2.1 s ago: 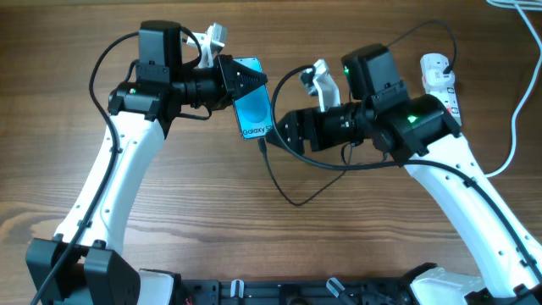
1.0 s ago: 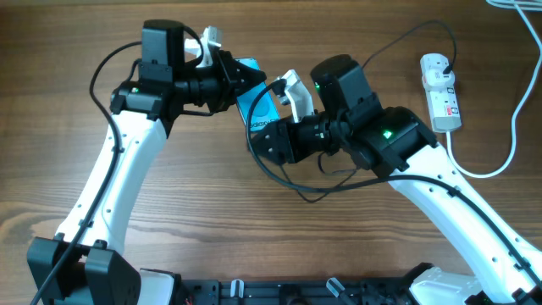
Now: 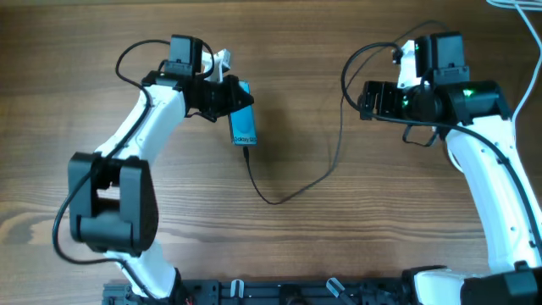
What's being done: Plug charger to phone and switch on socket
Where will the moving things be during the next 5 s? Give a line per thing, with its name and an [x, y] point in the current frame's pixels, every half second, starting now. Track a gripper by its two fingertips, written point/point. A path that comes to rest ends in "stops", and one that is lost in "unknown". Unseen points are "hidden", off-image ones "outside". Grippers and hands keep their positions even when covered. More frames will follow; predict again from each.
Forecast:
blue-screen Galaxy smartphone: [241, 114] [240, 130] [245, 131] [251, 131] [246, 127] [231, 124] stops
black charger cable: [341, 112] [343, 115] [346, 116] [349, 116] [354, 115] stops
robot's left gripper: [250, 101]/[251, 100] [246, 120]/[247, 119] [243, 122]/[250, 119] [237, 129]/[247, 125] [237, 127]/[237, 127] [185, 131]/[212, 109] [186, 139]/[214, 117] stops
robot's right gripper: [360, 103]/[404, 106] [358, 106]/[401, 110] [358, 107]/[401, 110] [358, 107]/[401, 111] [358, 107]/[401, 111] [400, 101]/[443, 114] [472, 88]/[502, 119] [459, 94]/[486, 122] [456, 92]/[483, 118] stops

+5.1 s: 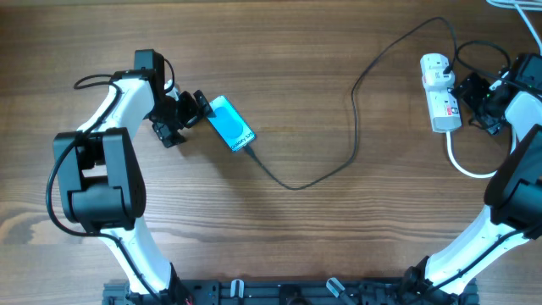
robot's left gripper: [186, 139]/[214, 117] [186, 139]/[214, 117] [186, 139]/[214, 117] [186, 139]/[214, 117] [186, 139]/[214, 117] [186, 139]/[214, 117] [186, 139]/[214, 117] [186, 139]/[214, 117] [161, 107]/[194, 84] [106, 122]/[154, 113] [132, 234]/[177, 223]
robot's right gripper: [456, 91]/[482, 116] [452, 89]/[479, 114] [454, 93]/[483, 116] [452, 88]/[481, 111] [449, 91]/[478, 114] [440, 98]/[472, 121] [420, 96]/[453, 116] [427, 74]/[460, 93] stops

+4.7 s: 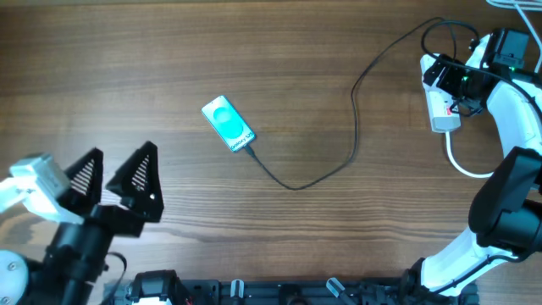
robot's left gripper: [104, 148]/[154, 143] [140, 272]/[184, 259] [161, 260]/[198, 247] [148, 200]/[187, 203] [121, 150]/[168, 170] [113, 153]/[163, 178] [128, 150]/[174, 170] [142, 167]/[175, 156] stops
robot's right gripper: [427, 74]/[460, 93] [427, 74]/[460, 93] [427, 74]/[460, 93] [427, 74]/[460, 93] [427, 74]/[460, 93] [427, 74]/[460, 93] [427, 74]/[460, 93] [427, 74]/[460, 93] [427, 74]/[460, 93] [427, 74]/[460, 93] [446, 35]/[488, 53]

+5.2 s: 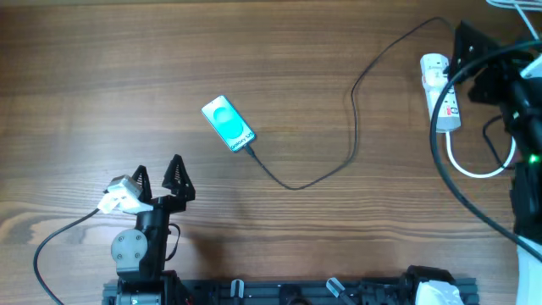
robot's right gripper: [462, 26]/[519, 36] [400, 135]/[443, 142] [396, 142]/[439, 149] [419, 129]/[471, 124] [416, 150]/[469, 142] [393, 156]/[435, 154] [393, 156]/[435, 154] [390, 158]/[439, 151] stops

